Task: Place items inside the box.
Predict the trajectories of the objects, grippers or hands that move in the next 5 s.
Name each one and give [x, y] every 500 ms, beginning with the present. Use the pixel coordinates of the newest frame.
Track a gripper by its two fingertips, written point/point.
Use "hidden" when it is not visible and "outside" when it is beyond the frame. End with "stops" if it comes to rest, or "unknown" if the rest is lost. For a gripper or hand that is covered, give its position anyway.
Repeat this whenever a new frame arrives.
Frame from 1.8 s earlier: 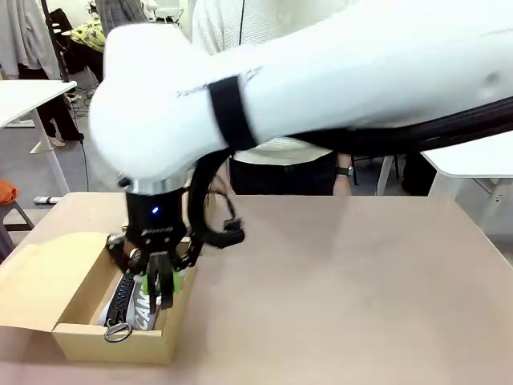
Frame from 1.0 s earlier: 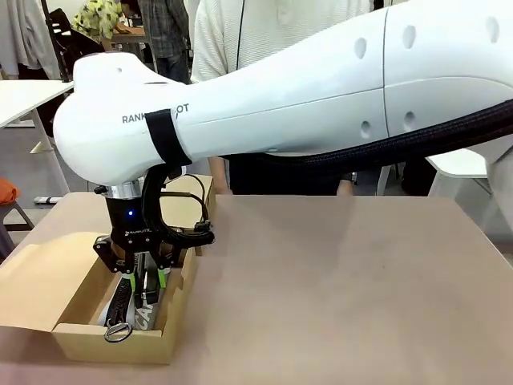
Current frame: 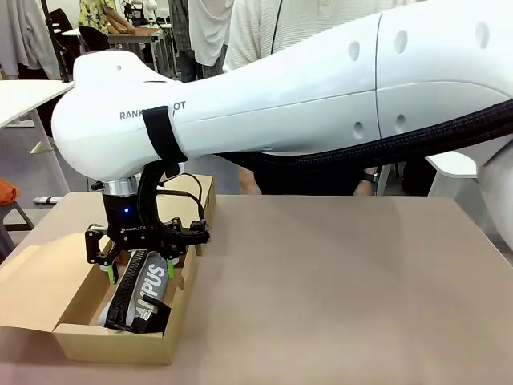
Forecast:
robot's right gripper: [170, 277]/[118, 282] [173, 271]/[122, 274] [245, 243]/[195, 230] [298, 265]/[247, 247] [330, 245]/[285, 218] [439, 222]/[426, 165] [468, 203]/[483, 142] stops

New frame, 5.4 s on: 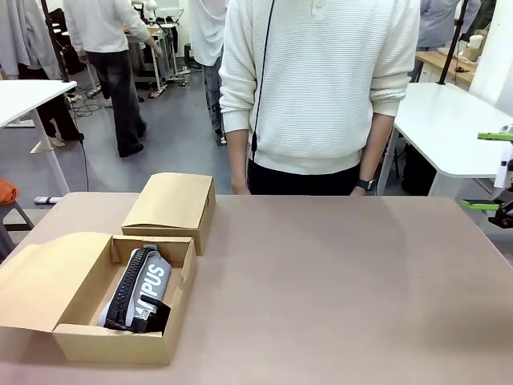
robot's left gripper: outside outside outside outside outside outside/[7, 242] [10, 274]/[29, 243] [19, 254]/[38, 223] [17, 252]/[38, 220] outside/[3, 231] outside/[3, 252]

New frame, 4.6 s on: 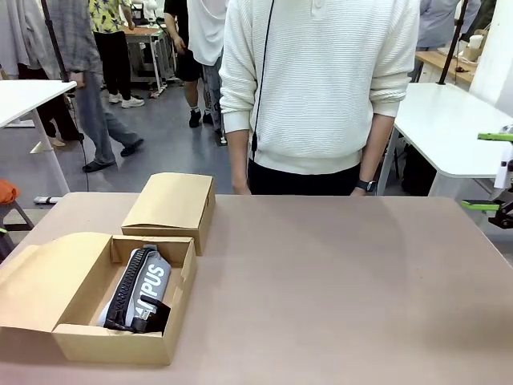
black stapler: [151, 316] [151, 316] [151, 316] [154, 317] [152, 316] [151, 316] [151, 316] [152, 316] [156, 317] [161, 318] [162, 318]
cardboard box with hinged lid: [99, 294] [99, 294] [99, 294] [101, 295] [100, 295] [99, 294] [98, 292] [97, 291] [96, 291] [97, 294] [111, 298]
robot's left gripper: outside/[2, 237] outside/[2, 252] outside/[3, 260] outside/[10, 260] [3, 285]/[19, 255] [15, 280]/[34, 249] [6, 268]/[25, 236] [9, 271]/[30, 237] [5, 261]/[28, 226] [15, 246]/[35, 208] [42, 201]/[52, 157]

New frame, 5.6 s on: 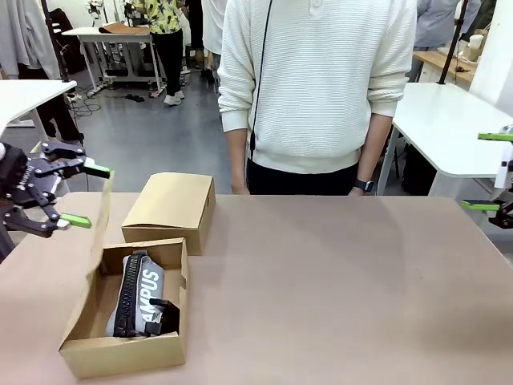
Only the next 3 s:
robot's left gripper: [92, 223]/[109, 175] [114, 250]/[132, 209] [115, 289]/[138, 251] [116, 290]/[138, 253] [34, 274]/[73, 233] outside/[20, 232] outside/[27, 230]

